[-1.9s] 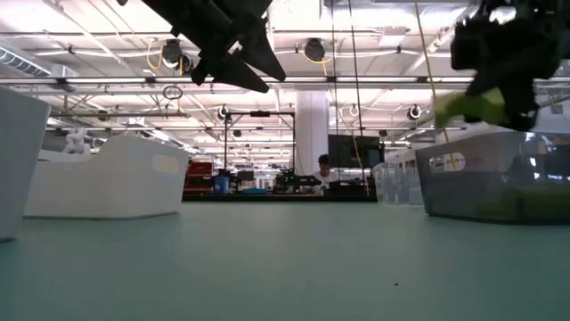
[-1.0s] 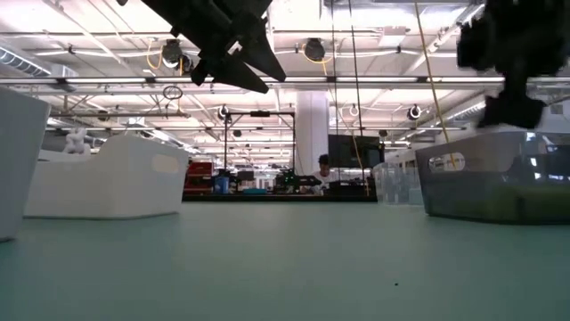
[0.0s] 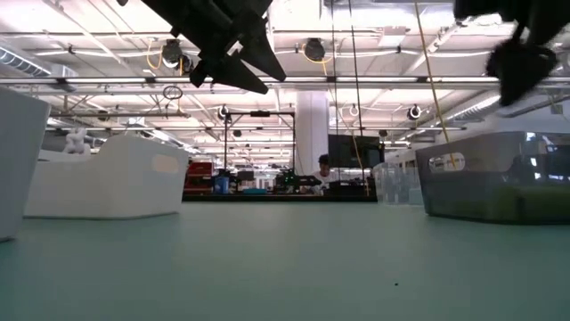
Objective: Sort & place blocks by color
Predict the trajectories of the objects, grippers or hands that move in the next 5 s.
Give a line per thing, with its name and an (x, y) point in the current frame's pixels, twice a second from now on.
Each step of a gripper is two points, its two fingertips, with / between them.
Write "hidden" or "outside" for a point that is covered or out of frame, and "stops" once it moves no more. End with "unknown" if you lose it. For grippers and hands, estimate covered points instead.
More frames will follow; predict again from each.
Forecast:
flat teal block: hidden hidden hidden hidden hidden hidden (417, 6) (359, 3) (354, 54) (393, 112) (421, 146)
robot's left gripper: (268, 90)/(284, 78) (268, 88)/(284, 75) (268, 78)/(283, 63) (266, 69)/(279, 52) (267, 64)/(276, 44) (258, 77)/(265, 59) (261, 74)/(269, 54) (284, 37)/(294, 11) (287, 45)/(297, 26) (279, 89)/(292, 81) (254, 124)/(267, 119)
robot's right gripper: (541, 39)/(509, 98) outside outside outside outside outside (448, 1)/(445, 27) outside (346, 46)/(350, 50) (384, 114)/(391, 114) (412, 144)/(422, 143)

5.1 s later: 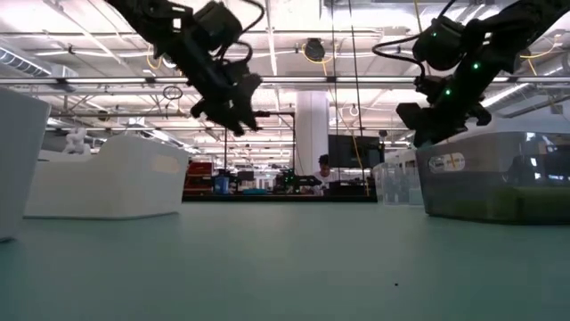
small teal block: hidden hidden hidden hidden hidden hidden (275, 27) (276, 12) (277, 1) stops
robot's left gripper: (247, 131)/(260, 128) (171, 169)/(186, 170) (138, 185)/(156, 188) (147, 195)/(166, 196) (146, 204)/(162, 205) (192, 183)/(202, 181) (275, 62)/(278, 51) (284, 4)/outside outside outside (286, 1)/outside
robot's right gripper: (415, 145)/(425, 145) (411, 146)/(423, 146) (406, 149)/(426, 149) (413, 158)/(433, 158) (410, 157)/(430, 157) (390, 145)/(408, 150) (350, 87)/(357, 96) (329, 26)/(330, 24) (273, 3)/outside (268, 2)/outside (269, 12)/(272, 11)

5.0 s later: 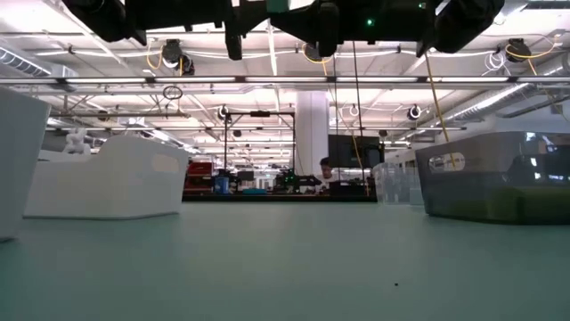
small teal block: (278, 3) (278, 3) (278, 6) (277, 14) (277, 13) (281, 27) (310, 36) (339, 45) (371, 94) (403, 142) (411, 163)
robot's left gripper: (286, 1)/outside (286, 4)/outside (286, 3)/outside (285, 15)/outside (286, 12)/outside (285, 25)/outside (281, 59)/(287, 32) (276, 83)/(284, 59) (271, 96)/(280, 75) (267, 101)/(278, 82) (266, 101)/(278, 83)
robot's right gripper: (269, 12)/(272, 11) (266, 10)/(272, 6) (267, 6)/outside outside (268, 1)/outside (272, 28)/(276, 23) (320, 59)/(324, 55) (331, 37)/(330, 43) (365, 111)/(368, 115) (400, 146)/(405, 150) (404, 150)/(409, 155)

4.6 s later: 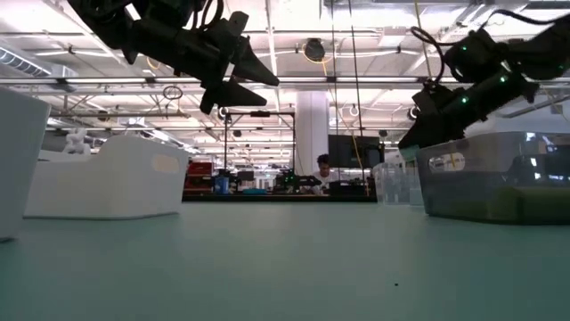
small teal block: (410, 152) (411, 166) (413, 181) (414, 196) stops
robot's left gripper: (267, 101)/(278, 82) (266, 101)/(278, 82) (266, 101)/(278, 82) (244, 108)/(255, 99) (215, 135)/(227, 127) (183, 159)/(195, 152) (168, 164)/(179, 159) (168, 165)/(179, 160) (171, 138)/(181, 130) (155, 88)/(165, 74) (120, 66)/(132, 51)
robot's right gripper: (399, 147)/(404, 151) (406, 152)/(411, 157) (408, 151)/(419, 158) (403, 137)/(415, 145) (403, 139)/(416, 146) (403, 138)/(415, 145) (403, 134)/(415, 141) (408, 101)/(419, 110) (422, 66)/(432, 78) (443, 46)/(454, 58) (464, 27)/(476, 40)

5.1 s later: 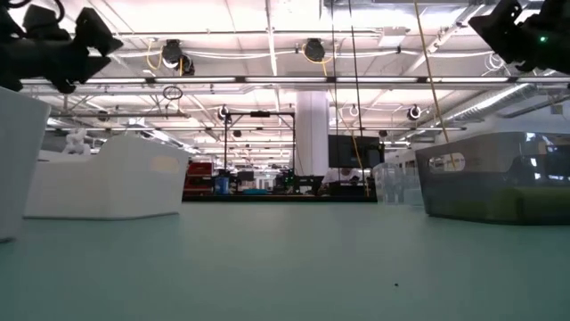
robot's left gripper: (114, 60)/(125, 45) (89, 42)/(100, 25) stops

